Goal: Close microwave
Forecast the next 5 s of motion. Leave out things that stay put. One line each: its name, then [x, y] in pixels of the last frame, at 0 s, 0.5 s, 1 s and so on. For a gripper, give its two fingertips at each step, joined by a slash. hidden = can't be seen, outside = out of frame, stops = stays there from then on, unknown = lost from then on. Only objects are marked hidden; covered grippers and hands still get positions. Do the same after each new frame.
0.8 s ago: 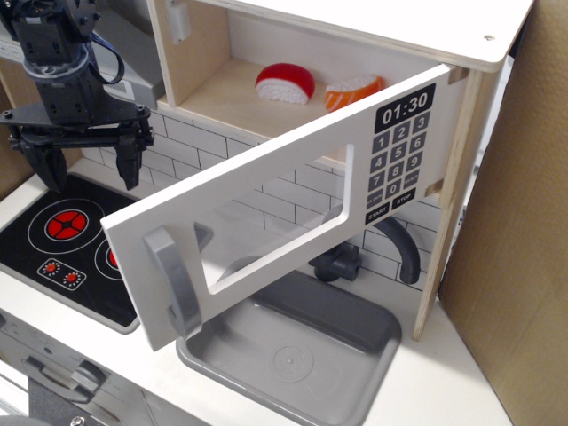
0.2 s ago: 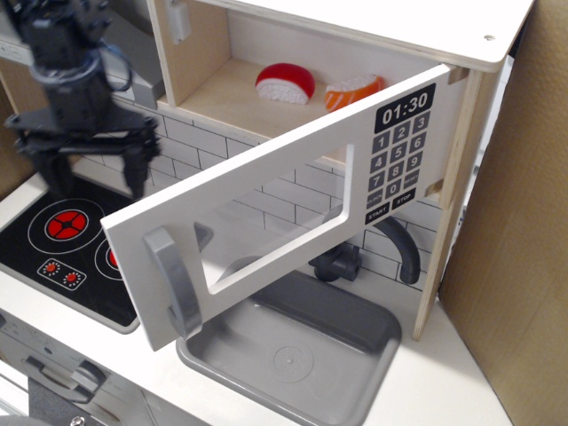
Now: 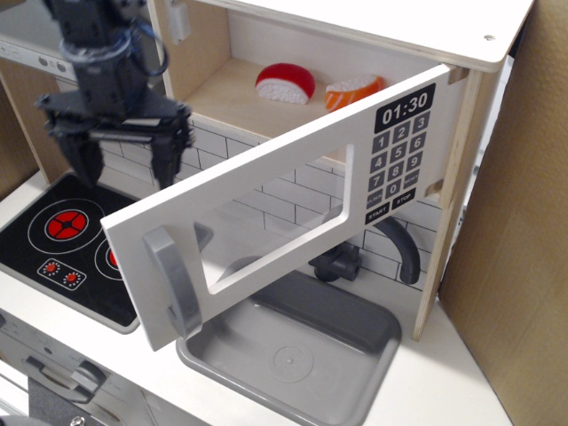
white toy microwave door: [291, 204] [291, 204] [291, 204] [290, 203] [285, 198] [270, 166] [269, 162] [269, 161] [269, 161] [270, 156] [276, 134]
black robot gripper: [91, 186]/[166, 190] [114, 138]/[188, 149] [144, 121]/[216, 135] [176, 156]/[247, 177] [181, 159]/[250, 184] [167, 129]/[237, 149] [156, 129]/[236, 148] [145, 177]/[234, 189] [169, 248]/[252, 258] [186, 271]/[263, 279] [196, 231]/[266, 236]

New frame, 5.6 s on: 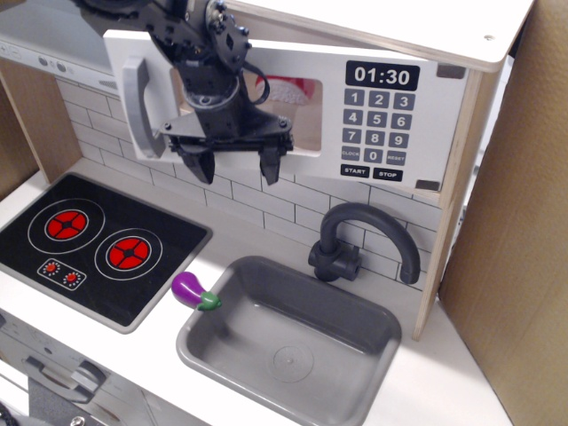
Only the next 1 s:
white toy microwave door: [284, 109] [294, 98] [300, 91]
black robot gripper: [208, 183]/[271, 185] [210, 161]/[271, 161] [211, 147]/[272, 146]

